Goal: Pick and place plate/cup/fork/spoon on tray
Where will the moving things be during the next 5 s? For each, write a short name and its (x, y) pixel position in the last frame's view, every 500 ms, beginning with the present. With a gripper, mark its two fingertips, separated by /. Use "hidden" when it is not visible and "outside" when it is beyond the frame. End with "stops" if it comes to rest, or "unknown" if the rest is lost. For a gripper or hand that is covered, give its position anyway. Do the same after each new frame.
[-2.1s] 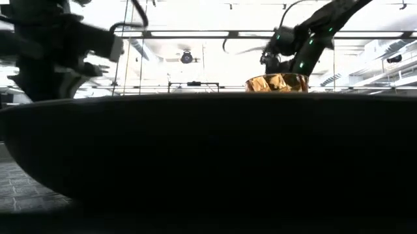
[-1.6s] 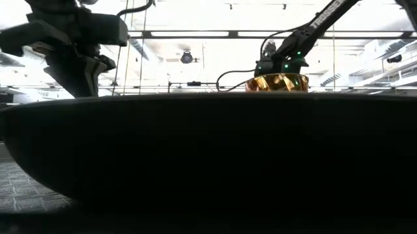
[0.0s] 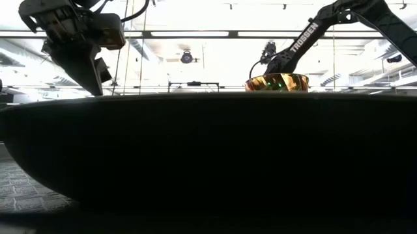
fork with orange handle: hidden hidden hidden hidden (218, 89) (218, 86) (217, 83) (219, 79) hidden hidden (117, 84)
left gripper: (100, 99)/(103, 96) (87, 92)/(91, 89) (91, 86)/(96, 83) (129, 88)/(133, 80) (172, 83)/(178, 72) (193, 90)/(200, 80) (200, 89)/(205, 82) (203, 85)/(207, 80) (187, 95)/(191, 91) (146, 105)/(151, 101) (97, 91)/(101, 83)
right gripper: (263, 133)/(267, 133) (256, 129)/(260, 129) (245, 118)/(249, 118) (229, 98)/(233, 99) (224, 91)/(228, 93) (222, 85)/(225, 88) (220, 82)/(224, 85) (218, 78)/(223, 85) (228, 53)/(232, 62) (247, 24)/(250, 29) (258, 24)/(261, 26)

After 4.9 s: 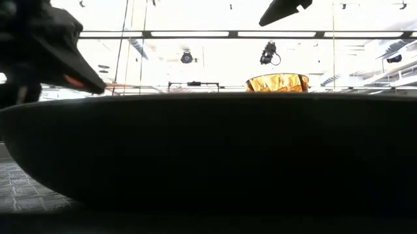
fork with orange handle: (120, 86) (99, 66) hidden (14, 166) stops
left gripper: (102, 94)/(106, 86) (64, 73)/(70, 63) outside outside (29, 159)/(47, 148) (47, 142)/(61, 134) (53, 127)/(64, 123) (45, 123)/(54, 119) (48, 114)/(56, 111) (56, 119)/(66, 115) (49, 147)/(64, 141)
right gripper: (259, 24)/(262, 27) (255, 21)/(258, 24) (253, 17)/(256, 20) (253, 15)/(256, 18) (253, 14)/(256, 17) (252, 12)/(255, 15) (251, 10)/(253, 14) (250, 8)/(252, 11) stops

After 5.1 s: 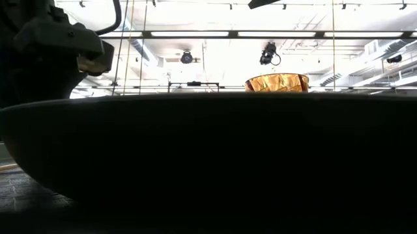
fork with orange handle: (14, 166) (13, 168) hidden hidden hidden hidden hidden (4, 166) stops
large dark plate: (222, 152) (222, 152) (215, 154) (211, 155) (210, 155) (209, 156) (215, 154) (220, 153) stops
left gripper: (47, 153)/(63, 146) (42, 174)/(59, 166) (33, 177)/(47, 170) (24, 180)/(37, 173) (17, 181)/(29, 174) (9, 183)/(21, 175) (15, 160)/(31, 151) (76, 105)/(94, 98) (169, 55)/(178, 52) (172, 67)/(176, 63) (164, 68)/(168, 64)
right gripper: (248, 5)/(251, 9) (248, 5)/(251, 8) (248, 4)/(250, 8) (248, 3)/(250, 8) outside outside outside (261, 32)/(264, 35) (286, 86)/(292, 89) (321, 125)/(336, 129) (334, 142)/(355, 147)

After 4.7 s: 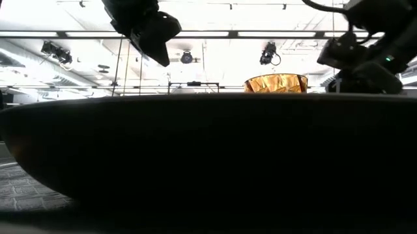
left gripper: (165, 67)/(169, 64) (163, 68)/(167, 64) (162, 69)/(166, 65) (160, 71)/(164, 67) (160, 72)/(164, 69) (159, 73)/(163, 69) stops
right gripper: (329, 133)/(349, 138) (337, 148)/(359, 153) (339, 157)/(362, 162) (330, 161)/(352, 165) (323, 164)/(339, 168) (324, 165)/(336, 167) (326, 164)/(336, 167) (326, 149)/(336, 152) (322, 138)/(335, 141) (313, 140)/(330, 144) (307, 155)/(324, 158)

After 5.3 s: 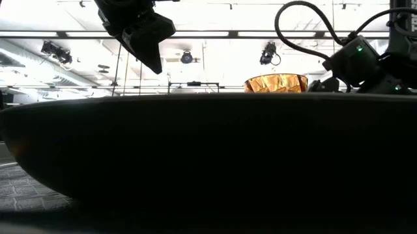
right gripper: (303, 161)/(319, 164) (298, 147)/(313, 150) (292, 132)/(306, 136) (289, 134)/(303, 138) (288, 147)/(301, 150) (287, 159)/(300, 162) (291, 153)/(303, 156) (297, 147)/(309, 150) (295, 147)/(307, 150) (289, 150)/(301, 152) (285, 159)/(291, 161)

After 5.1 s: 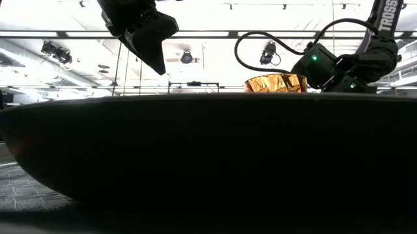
left gripper: (161, 75)/(166, 73) (161, 75)/(166, 73) (170, 68)/(174, 66) (192, 40)/(196, 38) outside outside outside outside outside outside outside
right gripper: (284, 161)/(289, 163) (284, 150)/(288, 151) (286, 90)/(290, 93) (283, 23)/(288, 26) outside (256, 2)/(261, 4) (265, 2)/(271, 4) (268, 3)/(275, 4) outside outside outside

